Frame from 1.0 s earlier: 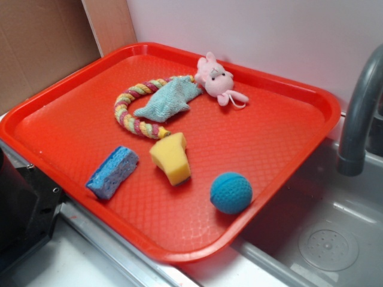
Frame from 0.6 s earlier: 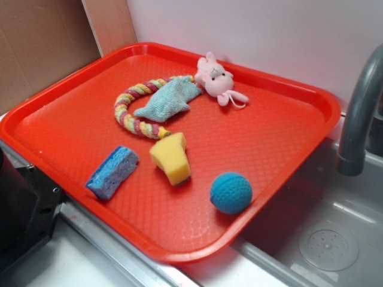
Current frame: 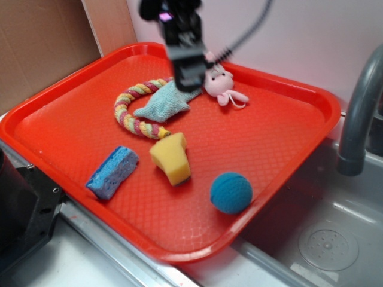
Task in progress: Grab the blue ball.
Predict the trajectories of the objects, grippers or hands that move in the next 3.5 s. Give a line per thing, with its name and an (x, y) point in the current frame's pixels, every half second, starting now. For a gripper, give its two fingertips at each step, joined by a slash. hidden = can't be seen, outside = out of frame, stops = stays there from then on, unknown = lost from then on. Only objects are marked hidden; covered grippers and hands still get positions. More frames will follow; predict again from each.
blue ball: (231, 193) (231, 193) (231, 193) (231, 193) (231, 193) (231, 175) (166, 124) (100, 73)
black robot gripper: (190, 87)/(190, 48) (195, 148)/(214, 93) (201, 161)/(230, 106) (203, 188)/(243, 136) (187, 221)/(230, 175) (209, 209)/(242, 170) (150, 159)/(174, 120) (91, 109)/(106, 69)

